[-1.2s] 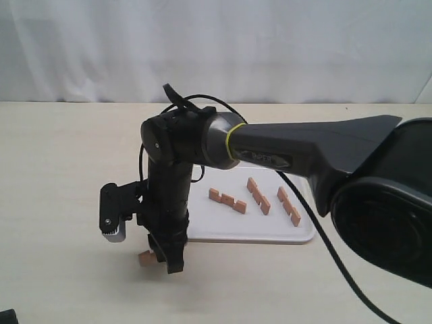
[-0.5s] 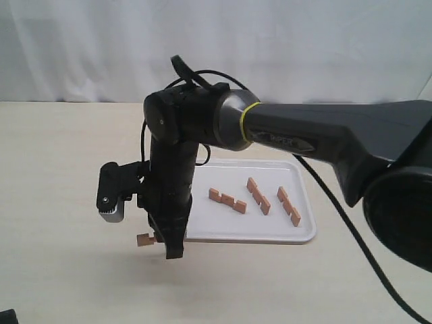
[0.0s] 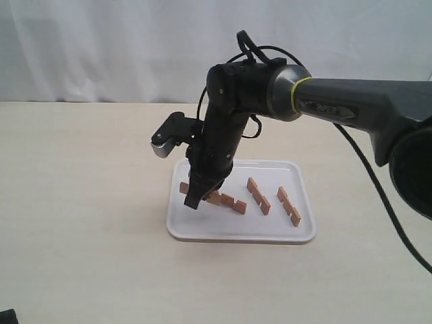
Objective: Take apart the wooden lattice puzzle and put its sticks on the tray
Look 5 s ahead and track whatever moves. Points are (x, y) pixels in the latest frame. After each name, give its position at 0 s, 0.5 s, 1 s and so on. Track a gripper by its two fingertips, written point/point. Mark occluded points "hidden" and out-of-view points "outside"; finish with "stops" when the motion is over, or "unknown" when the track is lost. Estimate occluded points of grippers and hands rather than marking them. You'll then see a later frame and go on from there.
notched wooden stick: (200, 194) (202, 207) stops
robot's right gripper: (199, 198)/(200, 196) (202, 209)/(204, 207) (197, 216)/(207, 201) (227, 175)/(229, 173) (332, 179)/(335, 178) (383, 196)/(386, 196) (403, 153)/(406, 153) outside outside outside outside

